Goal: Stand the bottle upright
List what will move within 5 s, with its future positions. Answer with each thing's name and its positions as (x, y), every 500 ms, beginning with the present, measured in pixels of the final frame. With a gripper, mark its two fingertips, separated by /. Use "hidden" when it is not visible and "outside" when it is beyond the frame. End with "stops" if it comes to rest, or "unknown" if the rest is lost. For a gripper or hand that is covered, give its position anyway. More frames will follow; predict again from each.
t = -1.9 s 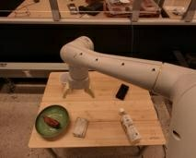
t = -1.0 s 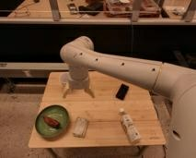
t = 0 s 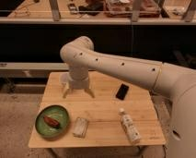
robot's right gripper: (91, 97)/(66, 98) (96, 95)/(71, 96) (123, 92)/(101, 95) (134, 92)/(113, 96) (138, 94)/(118, 100) (133, 95)/(114, 102) (132, 100)/(114, 107) (131, 106)/(113, 112) (131, 108)/(114, 115) (130, 110)/(113, 117) (125, 113)/(117, 117)

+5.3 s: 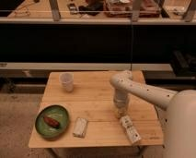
white labeled plastic bottle: (130, 128) (123, 120) (116, 113) (110, 107) (106, 103) (102, 99) (98, 95) (96, 97) (95, 98) (95, 98) (95, 100)
robot's right gripper: (122, 114)/(119, 116) (117, 109)/(116, 110) (110, 99)/(109, 100) (102, 88)/(101, 88) (100, 88)/(98, 88) (98, 85)/(97, 85) (94, 79)/(93, 79) (94, 81)/(93, 81) (92, 84)/(91, 85) (93, 84)/(92, 85) (97, 83)/(87, 89)

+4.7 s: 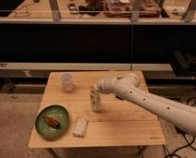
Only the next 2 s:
white labeled plastic bottle: (96, 99) (95, 101) (93, 100) (92, 101) (91, 101)
robot's right gripper: (95, 83)/(89, 87) (99, 83)/(85, 91) (99, 83)/(83, 92) (98, 82)/(83, 92) (97, 84)/(82, 91)

